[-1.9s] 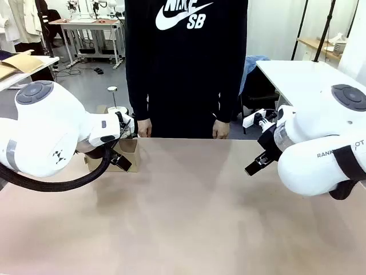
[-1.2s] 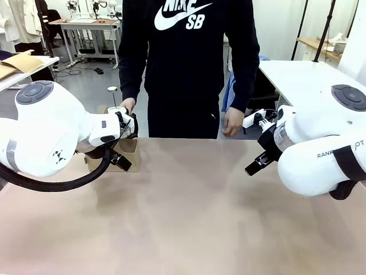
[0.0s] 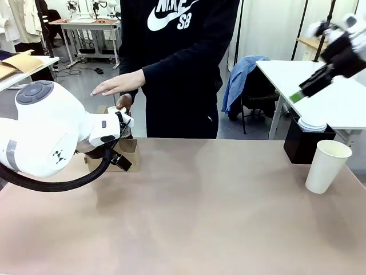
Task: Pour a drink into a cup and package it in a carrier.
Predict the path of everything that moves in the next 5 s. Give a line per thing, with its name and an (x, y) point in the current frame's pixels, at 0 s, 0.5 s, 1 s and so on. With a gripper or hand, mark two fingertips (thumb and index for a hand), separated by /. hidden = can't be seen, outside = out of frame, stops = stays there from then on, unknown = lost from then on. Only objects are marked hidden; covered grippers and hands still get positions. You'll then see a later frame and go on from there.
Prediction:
glass French press: (121, 124) (121, 124) (121, 124) (121, 124) (121, 124) (121, 124) (121, 124) (121, 124) (121, 124) (131, 119) (147, 83)
tall white paper cup: (327, 167) (327, 167) (327, 167) (327, 167) (327, 167) (327, 167) (326, 167) (326, 167) (325, 168) (326, 164) (311, 133)
right gripper: (290, 100)/(299, 98) (333, 124)/(334, 116) (359, 137)/(356, 126) (362, 139)/(359, 127) (354, 159)/(349, 143) (342, 168)/(337, 152) (333, 171)/(329, 155) (322, 174)/(323, 158) (318, 173)/(323, 160) (318, 166)/(323, 155) (301, 131)/(307, 123)
hand on the left: (118, 105)/(124, 113) (118, 106)/(124, 113) (118, 106)/(124, 113) (118, 106)/(124, 113) (118, 106)/(124, 114) (118, 107)/(124, 114) (118, 107)/(124, 114) (118, 107)/(124, 114) (119, 107)/(125, 115) (127, 100)/(128, 108) (142, 61)/(141, 69)
hand on the right: (107, 91)/(91, 95) (109, 97)/(92, 101) (110, 101)/(93, 105) (110, 102)/(94, 107) (109, 97)/(99, 105) (109, 95)/(102, 104) (109, 96)/(103, 104) (108, 96)/(105, 105) (108, 95)/(104, 105) (126, 87)/(116, 98) (149, 48)/(138, 55)

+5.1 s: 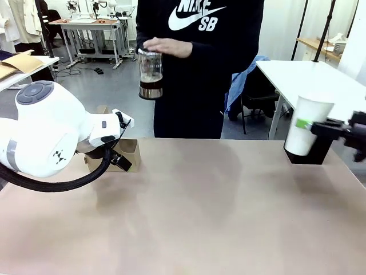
glass French press: (150, 74) (148, 73) (153, 80) (174, 86) (195, 92) (203, 93) (204, 92) (204, 91) (206, 89) (206, 89) (206, 93)
tall white paper cup: (307, 125) (253, 108) (230, 120) (229, 123) (228, 127) stops
right gripper: (296, 123)/(303, 115) (240, 108)/(248, 102) (217, 122)/(225, 115) (217, 126)/(225, 119) (216, 129)/(224, 122) stops
hand on the left: (145, 52)/(144, 60) (141, 52)/(137, 62) (146, 53)/(142, 65) (169, 63)/(164, 71) (192, 73)/(186, 77) (204, 76)/(199, 79) (209, 74)/(205, 78) (214, 72)/(211, 76) (217, 70)/(214, 75) (216, 69)/(213, 75) (210, 67)/(204, 77)
hand on the right: (154, 39)/(143, 44) (153, 39)/(143, 41) (158, 45)/(148, 49) (180, 55)/(178, 60) (203, 65)/(208, 72) (213, 71)/(223, 78) (216, 73)/(228, 82) (218, 74)/(232, 84) (221, 73)/(234, 85) (221, 73)/(234, 83) (214, 69)/(224, 76)

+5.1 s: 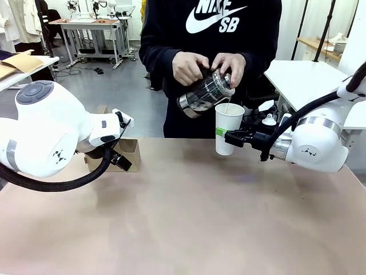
glass French press: (206, 93) (171, 98) (124, 118) (118, 124) stops
white plastic lid: hidden hidden hidden hidden hidden hidden hidden hidden (243, 82) (230, 108) (230, 111)
hand on the left: (208, 66)/(201, 78) (168, 71)/(164, 81) (127, 97)/(129, 105) (121, 106)/(124, 112) (137, 130)/(136, 137) (156, 139)/(151, 144) (180, 129)/(180, 135) (200, 122)/(203, 137) (213, 120)/(217, 149) (216, 121)/(221, 152) (216, 121)/(220, 151)
hand on the right: (212, 68)/(221, 74) (173, 66)/(170, 69) (124, 92)/(114, 97) (115, 100)/(107, 106) (175, 100)/(176, 106) (224, 121)/(227, 128) (293, 107)/(301, 117) (279, 93)/(283, 104) (240, 71)/(238, 81) (219, 97)/(219, 112) (217, 99)/(221, 111)

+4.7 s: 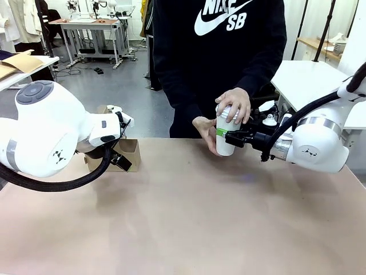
glass French press: (118, 124) (118, 124) (118, 124) (118, 124) (122, 124) (130, 124) (175, 112) (244, 93) (287, 75) (290, 63) (303, 59)
tall white paper cup: (228, 129) (228, 129) (228, 129) (228, 129) (230, 127) (234, 123) (242, 98) (254, 59) (263, 36) stops
white plastic lid: (230, 111) (230, 111) (230, 111) (230, 111) (232, 108) (236, 103) (246, 74) (260, 28) (271, 0) stops
left gripper: (118, 164)/(129, 170) (118, 164)/(129, 170) (118, 164)/(129, 170) (118, 164)/(129, 170) (118, 164)/(129, 170) (118, 164)/(129, 170) (118, 164)/(129, 170) (118, 164)/(129, 170) (118, 164)/(129, 170) (118, 164)/(129, 170) (110, 159)/(123, 164)
right gripper: (216, 131)/(225, 124) (216, 132)/(225, 124) (216, 132)/(225, 124) (216, 132)/(225, 124) (218, 129)/(227, 122) (222, 125)/(230, 118) (230, 100)/(238, 94) (242, 61)/(250, 57) (251, 37)/(259, 34) stops
hand on the left: (217, 121)/(221, 152) (215, 121)/(219, 151) (203, 121)/(206, 148) (152, 123)/(152, 138) (134, 118)/(132, 127) (139, 109)/(134, 115) (178, 98)/(173, 104) (241, 85)/(237, 92) (282, 71)/(278, 78) (286, 60)/(282, 66) (300, 55)/(296, 61)
hand on the right: (216, 101)/(218, 115) (218, 97)/(223, 109) (220, 98)/(227, 108) (223, 120)/(227, 127) (225, 125)/(228, 132) (226, 119)/(229, 126) outside outside outside outside outside

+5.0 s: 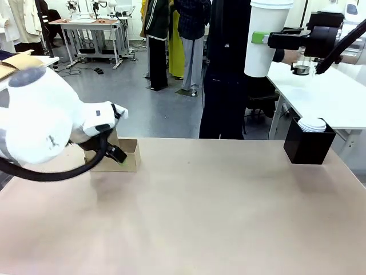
glass French press: (303, 59) (322, 69) (324, 71) stops
brown cardboard cup carrier: (112, 149) (112, 149) (112, 149) (112, 149) (112, 149) (112, 149) (111, 148) (112, 146) (128, 151) (161, 182) (179, 203)
white lidded paper cup: hidden (95, 142) (95, 142) (95, 142) (95, 142) (94, 142) (94, 140) (94, 137) (107, 142) (139, 172) (159, 191)
left gripper: (110, 159)/(123, 164) (86, 125)/(108, 127) (92, 110)/(120, 111) (92, 111)/(121, 112) (93, 117)/(114, 117) (101, 120)/(108, 120) (104, 120)/(106, 120) (104, 116)/(107, 115) (116, 115)/(120, 114) (152, 147)/(156, 147) (176, 172)/(180, 172)
hand on the left: (300, 55)/(296, 61) (319, 64)/(315, 72) (319, 66)/(315, 74) (301, 70)/(297, 78) outside outside outside outside outside outside outside
hand on the right: outside outside outside outside (254, 99)/(259, 101) (255, 99)/(260, 101) (254, 99)/(259, 101) (254, 99)/(259, 101) (252, 98)/(257, 101) (247, 97)/(251, 100) (236, 95)/(241, 98)

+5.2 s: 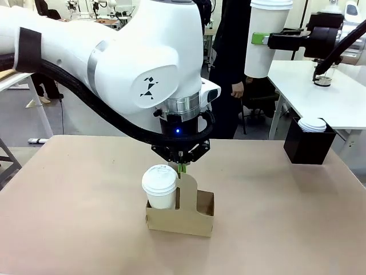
tall white paper cup: (265, 36) (265, 36) (259, 46) (239, 85) (224, 120) (220, 131) (205, 148) (203, 163) (202, 175) (204, 186) (204, 195)
white plastic lid: (272, 1) (272, 1) (266, 11) (245, 54) (229, 93) (223, 105) (206, 121) (204, 136) (204, 150) (205, 162) (205, 174)
left gripper: (180, 174)/(184, 174) (181, 173)/(185, 173) (169, 161)/(188, 163) (146, 129)/(175, 134) (121, 115)/(135, 121) (107, 120)/(117, 125) (88, 133)/(94, 136) (73, 149)/(78, 154) (78, 146)/(83, 151) stops
right gripper: (252, 38)/(260, 36) (252, 38)/(260, 36) (247, 48)/(255, 43) (231, 89)/(236, 79) (221, 130)/(221, 114) (216, 141)/(216, 124) (199, 157)/(202, 140) (197, 171)/(200, 154) (197, 185)/(200, 167) (197, 197)/(200, 178) (198, 207)/(200, 187)
hand on the left: outside outside outside outside (185, 102)/(183, 106) (179, 116)/(177, 121) (165, 129)/(164, 133) (154, 136)/(151, 139) (155, 136)/(152, 139) (169, 136)/(166, 140) (170, 137)/(166, 140)
hand on the right: (232, 95)/(236, 97) (245, 89)/(246, 92) (241, 93)/(240, 96) outside (246, 107)/(247, 112) (243, 112)/(244, 117) (227, 121)/(230, 128) (232, 127)/(233, 131) (224, 136)/(229, 139) (238, 136)/(242, 140) (245, 139)/(249, 143)

